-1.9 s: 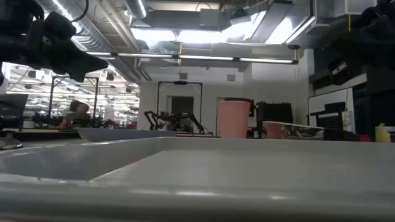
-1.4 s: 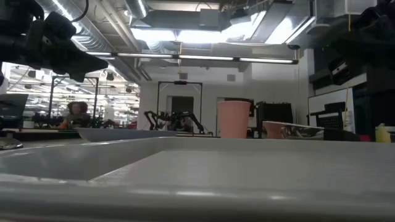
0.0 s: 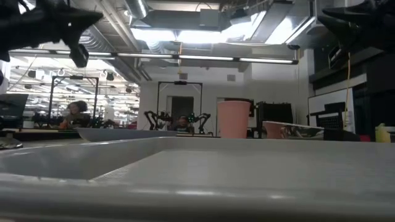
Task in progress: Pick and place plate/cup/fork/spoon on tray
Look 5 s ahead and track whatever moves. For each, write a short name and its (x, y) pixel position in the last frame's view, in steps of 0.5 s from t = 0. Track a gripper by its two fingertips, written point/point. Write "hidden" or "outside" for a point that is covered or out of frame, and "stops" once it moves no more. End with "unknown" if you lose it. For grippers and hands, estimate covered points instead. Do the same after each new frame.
robot's left gripper: (102, 14)/(102, 14) outside outside outside outside (73, 157)/(73, 157) (21, 154)/(21, 154) (8, 141)/(8, 141) (42, 132)/(42, 132) (56, 139)/(56, 139) (47, 147)/(47, 147)
robot's right gripper: (319, 16)/(315, 22) (319, 15)/(315, 21) (315, 40)/(312, 46) (316, 52)/(313, 58) (317, 52)/(314, 58) (316, 55)/(313, 61) (314, 63)/(312, 69) (314, 66)/(311, 71) stops

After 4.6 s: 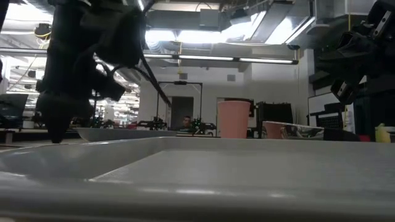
robot's left gripper: (55, 140)/(55, 140) (44, 148)/(44, 148) (43, 158)/(43, 158) outside (33, 171)/(33, 171) (91, 115)/(91, 115) outside outside outside outside outside

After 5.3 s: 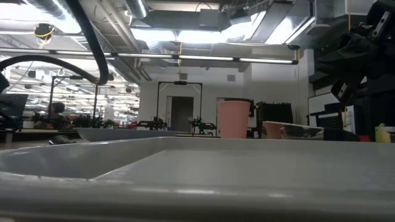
robot's left gripper: outside outside outside outside (49, 34)/(49, 34) (82, 42)/(82, 42) (99, 47)/(99, 47) (101, 45)/(101, 45) (101, 45)/(101, 45) (99, 63)/(99, 63) (128, 31)/(128, 31)
robot's right gripper: (314, 67)/(311, 73) (314, 67)/(311, 73) (314, 67)/(312, 73) (314, 67)/(312, 73) (318, 63)/(314, 69) outside (272, 14)/(271, 17) (246, 29)/(246, 32) (243, 25)/(243, 30) (225, 0)/(226, 9) (221, 74)/(222, 76)

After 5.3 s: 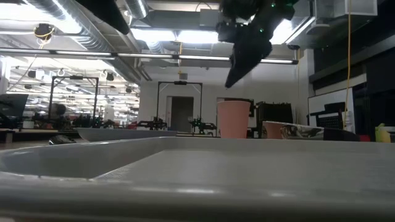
pink cup: (233, 120) (233, 120) (254, 109) (317, 66) (387, 81) (390, 113) (389, 113) (387, 115) (385, 118) stops
robot's right gripper: (225, 89)/(223, 90) (228, 110)/(228, 109) (235, 117)/(235, 117) (306, 60)/(306, 60) outside outside outside (390, 107)/(392, 108) outside (388, 35)/(391, 41) (294, 0)/(298, 10)

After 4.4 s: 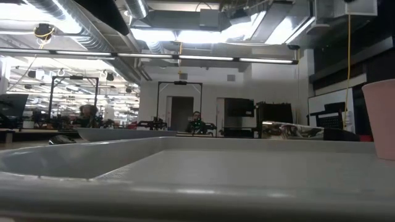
robot's left gripper: (129, 33)/(129, 33) (130, 33)/(130, 33) (140, 42)/(140, 42) (139, 76)/(139, 76) (132, 77)/(132, 77) (117, 92)/(117, 91) (118, 94)/(117, 92) (106, 117)/(105, 117) (111, 122)/(109, 123) (111, 126)/(108, 126) (109, 138)/(107, 139)
robot's right gripper: outside (312, 2)/(314, 13) (268, 17)/(274, 23) (265, 34)/(270, 38) (265, 34)/(270, 38) (264, 40)/(267, 43) (251, 35)/(255, 37) (297, 50)/(300, 51) (320, 22)/(322, 27) (327, 14)/(330, 19) (328, 14)/(329, 19)

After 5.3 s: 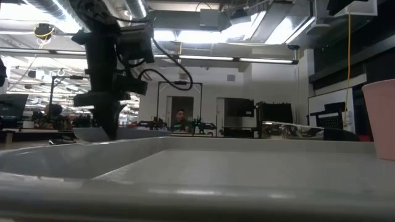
blue plate: (122, 134) (193, 97) (263, 59) (274, 93) (286, 127) (295, 155) (295, 155) (300, 155) (309, 155) stops
robot's left gripper: (113, 139)/(113, 139) (172, 48)/(172, 48) (216, 32)/(216, 32) (257, 63)/(254, 62) (276, 50)/(275, 48) (135, 91)/(130, 91) (156, 125)/(153, 125) (163, 134)/(160, 134) (176, 137)/(172, 137) (169, 116)/(166, 115) (179, 134)/(176, 134)

